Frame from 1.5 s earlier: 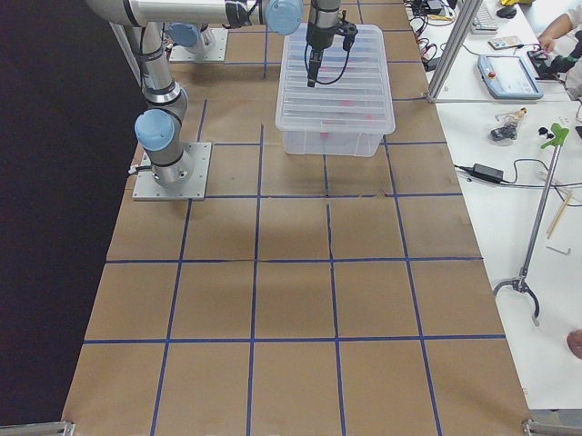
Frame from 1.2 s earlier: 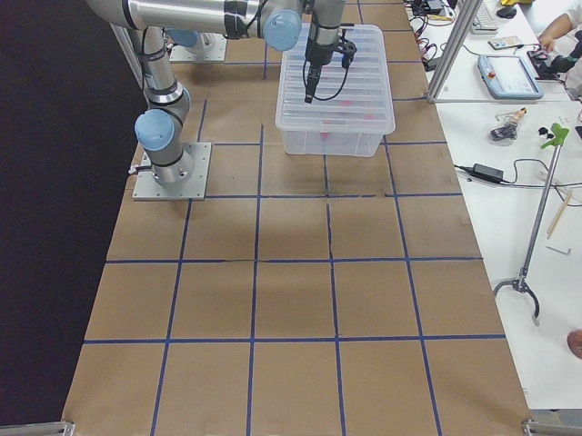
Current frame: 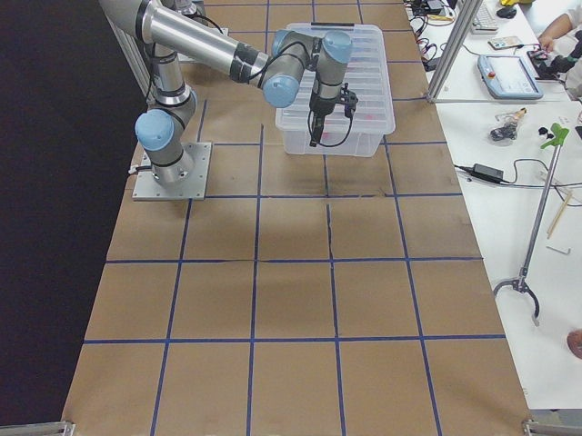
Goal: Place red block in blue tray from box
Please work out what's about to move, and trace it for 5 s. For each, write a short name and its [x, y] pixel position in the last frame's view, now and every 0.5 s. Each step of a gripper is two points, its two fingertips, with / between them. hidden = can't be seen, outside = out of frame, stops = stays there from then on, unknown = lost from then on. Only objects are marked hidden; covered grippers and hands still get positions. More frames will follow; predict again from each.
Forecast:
clear plastic box lid: [335, 74] [335, 86] [335, 97] [335, 108] [335, 118] stops
left gripper: [312, 145]/[316, 145] [312, 162]/[317, 161] [313, 178]/[318, 177] [313, 193]/[318, 192] [314, 196]/[319, 195] [315, 167]/[320, 167] [316, 139]/[321, 139] [314, 120]/[318, 120] [310, 102]/[314, 102] [307, 85]/[311, 85] [307, 81]/[311, 81]

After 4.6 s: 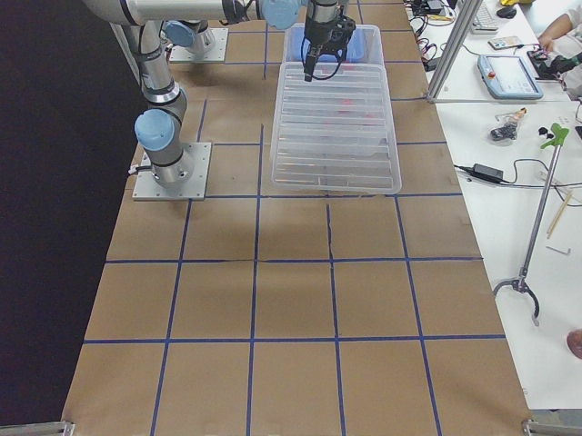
clear plastic box lid: [335, 122] [335, 122] [335, 122] [335, 122] [335, 122] [335, 122] [335, 120] [335, 116] [336, 112] [336, 102] [335, 92]
red block: hidden hidden hidden [333, 44] hidden [327, 15] hidden hidden hidden hidden hidden
left gripper: [306, 81]/[310, 81] [307, 82]/[311, 82] [307, 82]/[311, 82] [309, 91]/[313, 91] [314, 121]/[319, 121] [320, 180]/[325, 179] [321, 208]/[326, 207] [317, 207]/[323, 207] [313, 206]/[319, 206] [318, 193]/[324, 192] [322, 179]/[327, 178]
right gripper: [327, 54]/[338, 54] [328, 50]/[338, 50] [328, 46]/[338, 46] [328, 43]/[337, 43] outside [323, 16]/[333, 16] [321, 17]/[333, 17] [318, 17]/[333, 17] [314, 17]/[334, 17] outside outside

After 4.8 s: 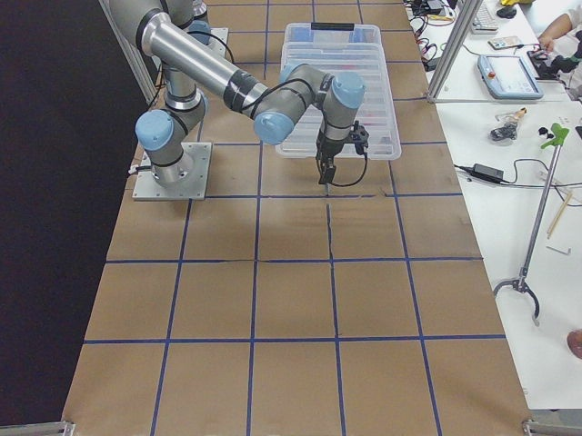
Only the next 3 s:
clear plastic box lid: [336, 95] [335, 88] [335, 81] stops
left gripper: [322, 183]/[327, 183] [321, 173]/[326, 172] [320, 163]/[326, 162] [320, 144]/[325, 143] [319, 124]/[324, 123] [317, 102]/[322, 102] [309, 81]/[314, 81]

